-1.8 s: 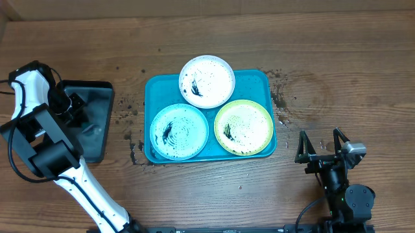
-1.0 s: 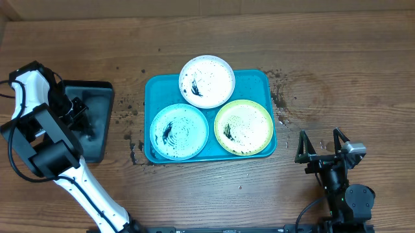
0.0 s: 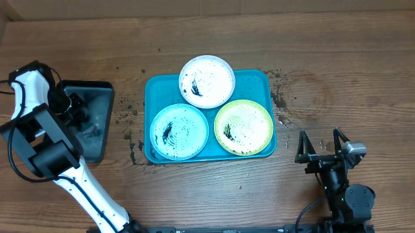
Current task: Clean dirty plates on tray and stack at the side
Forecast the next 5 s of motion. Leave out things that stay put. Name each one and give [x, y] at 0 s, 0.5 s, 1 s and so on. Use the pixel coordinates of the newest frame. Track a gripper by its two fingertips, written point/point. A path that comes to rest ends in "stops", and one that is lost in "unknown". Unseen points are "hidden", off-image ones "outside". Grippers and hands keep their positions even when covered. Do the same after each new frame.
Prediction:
dark green sponge: [84, 126] [70, 107] [64, 89] [85, 102] [75, 90] [69, 85] [86, 109] [77, 104] [58, 102] [71, 115] [99, 88]
robot's left gripper: [87, 124]/[87, 124] [71, 105]/[71, 105] [67, 86]/[67, 85] [88, 103]/[89, 102] [79, 84]/[79, 84] [72, 82]/[72, 82] [89, 109]/[89, 109] [78, 102]/[78, 102] [63, 100]/[63, 100] [79, 115]/[79, 115] [71, 70]/[71, 70]

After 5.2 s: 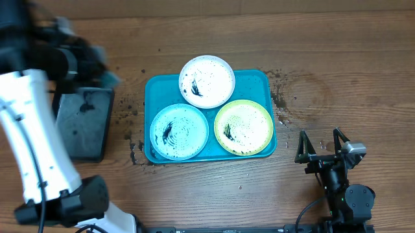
dark green sponge: [108, 79] [161, 115] [186, 132] stops
robot's left gripper: [110, 72]/[110, 72] [183, 119]/[183, 119] [181, 130]/[191, 128] [156, 108]/[167, 104] [118, 119]/[151, 104] [124, 131]/[156, 117] [131, 129]/[162, 114] [141, 124]/[173, 112] [144, 124]/[176, 113] [139, 124]/[171, 114] [139, 124]/[171, 114]
robot's right gripper: [302, 131]/[334, 129] [302, 131]/[334, 129] [302, 131]/[334, 129] [302, 131]/[334, 129] [294, 138]/[316, 125] [306, 134]/[334, 124] [265, 87]/[283, 95] [214, 118]/[234, 121] [203, 97]/[232, 100] [199, 109]/[216, 109] [198, 115]/[214, 115]

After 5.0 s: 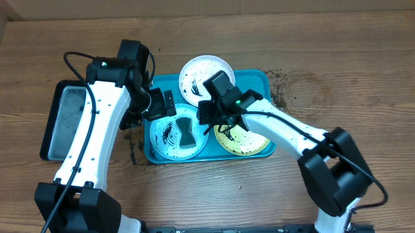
dark green sponge: [186, 132] [186, 132] [185, 132] [183, 133] [182, 133] [181, 134] [176, 135] [171, 134] [170, 127] [177, 128] [158, 122]
robot's left gripper: [139, 124]/[171, 114] [138, 124]/[171, 114] [138, 123]/[171, 114] [154, 131]/[176, 127] [161, 133]/[181, 129] [170, 128]/[186, 125] [176, 134]/[183, 133] [157, 129]/[157, 129] [174, 118]/[174, 118] [181, 122]/[182, 122] [148, 128]/[148, 128]
robot's right gripper: [199, 116]/[214, 116] [197, 119]/[211, 119] [198, 128]/[208, 127] [203, 128]/[205, 128] stops

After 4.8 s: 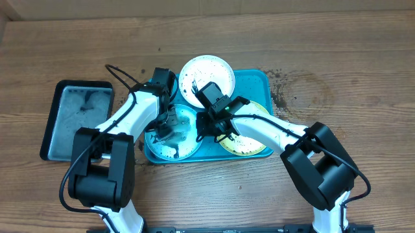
dark green sponge: [165, 129] [148, 111] [91, 100] [84, 107] [78, 114] [72, 120] [74, 119] [75, 118] [75, 118] [76, 118] [81, 116]
light blue plate: [174, 132] [174, 132] [179, 118] [176, 110] [172, 103] [170, 97] [171, 99] [172, 100] [228, 97] [285, 93] [307, 93]
robot's left gripper: [159, 126]/[159, 126] [140, 106]/[140, 106] [80, 100]/[81, 100] [56, 115]/[57, 115] [63, 116]/[63, 115] [63, 115]/[63, 115] [65, 115]/[65, 115] stops
robot's right gripper: [204, 130]/[204, 130] [205, 130]/[205, 130] [211, 111]/[211, 111] [215, 92]/[215, 92] [193, 91]/[193, 91] [190, 89]/[190, 89] [202, 99]/[202, 99] [207, 88]/[207, 88] [274, 75]/[274, 75] [344, 91]/[344, 91] [312, 87]/[325, 98]

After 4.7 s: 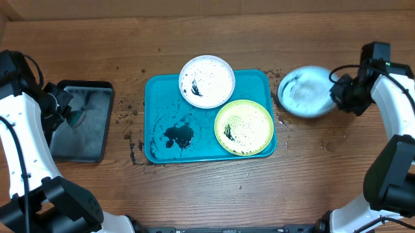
dark green sponge: [76, 118] [84, 115] [91, 112] [108, 106] [108, 107] [108, 108] [108, 109] [114, 108] [136, 110] [169, 117] [180, 119]
white plate: [207, 82] [207, 82] [207, 82] [206, 82] [195, 83] [191, 84] [181, 91] [169, 106] [173, 114] [177, 111] [177, 111]
robot's left gripper: [66, 114]/[67, 114] [68, 112]/[68, 112] [84, 106]/[84, 105] [101, 99]/[101, 99] [101, 100]/[101, 100] [101, 101]/[101, 101] [101, 102]/[102, 102] [103, 102]/[103, 102] [141, 104]/[142, 104] [179, 117]/[179, 117] [175, 109]/[176, 109]
robot's right gripper: [333, 101]/[337, 105] [282, 64]/[303, 75] [224, 77]/[247, 82] [221, 87]/[237, 93] [207, 100]/[217, 101] [192, 109]/[208, 115] [192, 112]/[198, 116] [195, 121]/[195, 121] [206, 119]/[206, 119] [207, 110]/[207, 110] [206, 111]/[206, 111]

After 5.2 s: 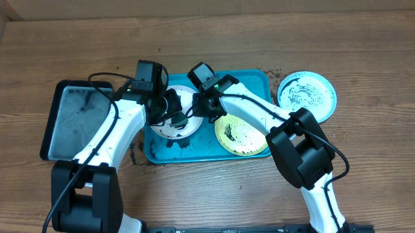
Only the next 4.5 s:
dark green sponge: [178, 118] [176, 119] [175, 119] [174, 119] [178, 120] [182, 120] [183, 121] [172, 123] [165, 123] [161, 121]
robot's left gripper: [175, 109]/[175, 109] [182, 114]/[183, 114] [165, 119]/[165, 119] [176, 109]/[176, 109] [184, 114]/[184, 114] [163, 116]/[163, 116] [186, 113]/[186, 113] [163, 113]/[163, 112] [171, 119]/[171, 119] [154, 115]/[154, 115]

